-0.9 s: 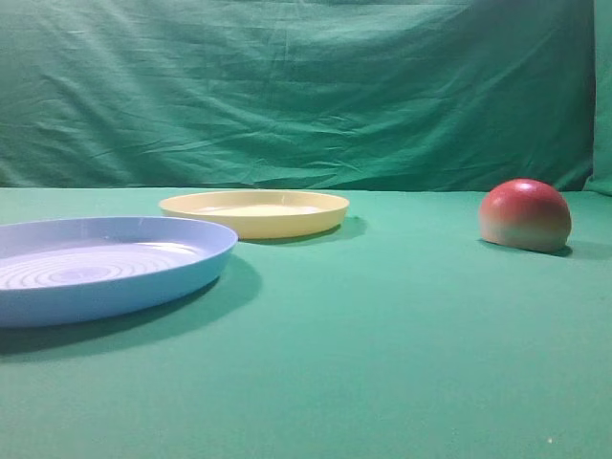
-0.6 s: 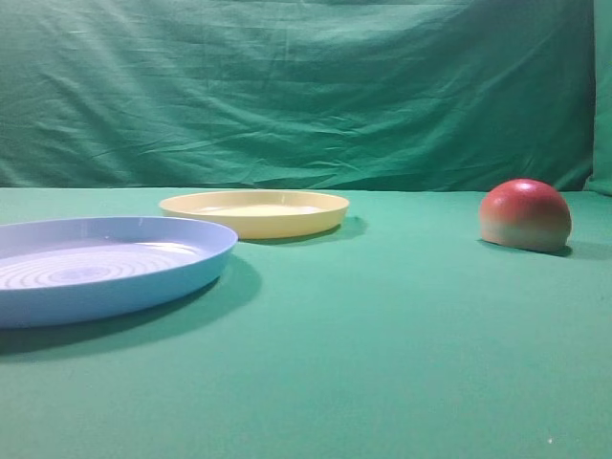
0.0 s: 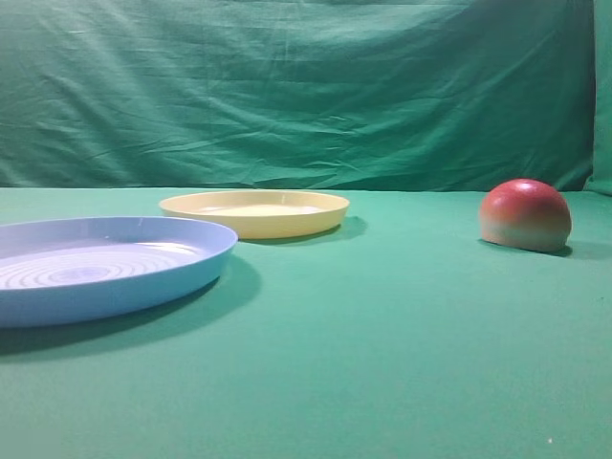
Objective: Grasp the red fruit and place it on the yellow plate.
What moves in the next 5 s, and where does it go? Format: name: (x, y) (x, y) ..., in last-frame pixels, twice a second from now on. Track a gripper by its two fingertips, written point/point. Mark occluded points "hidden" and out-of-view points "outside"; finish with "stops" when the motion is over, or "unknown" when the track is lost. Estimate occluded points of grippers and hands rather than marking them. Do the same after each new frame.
red fruit: (525, 215) (525, 215) (525, 215) (525, 215) (525, 215) (525, 215) (525, 215) (527, 216) (450, 120) (285, 128) (257, 186)
black robot gripper: outside outside outside outside outside (524, 108)/(551, 109) (474, 171)/(559, 164) (493, 238)/(563, 228) (433, 142)/(483, 128) (265, 145)/(314, 133) (224, 196)/(291, 186)

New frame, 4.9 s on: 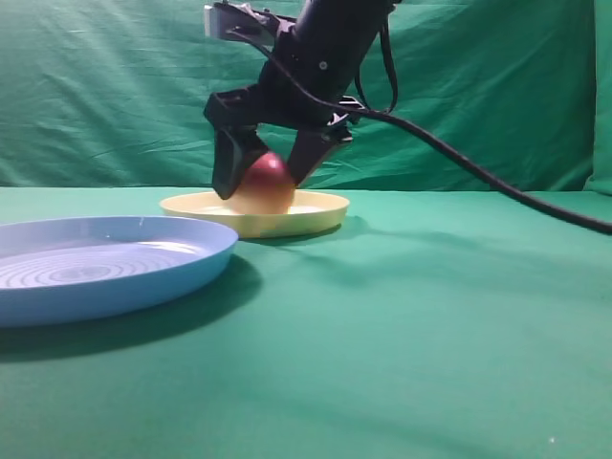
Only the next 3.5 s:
red fruit: (259, 185) (250, 192) (246, 195) stops

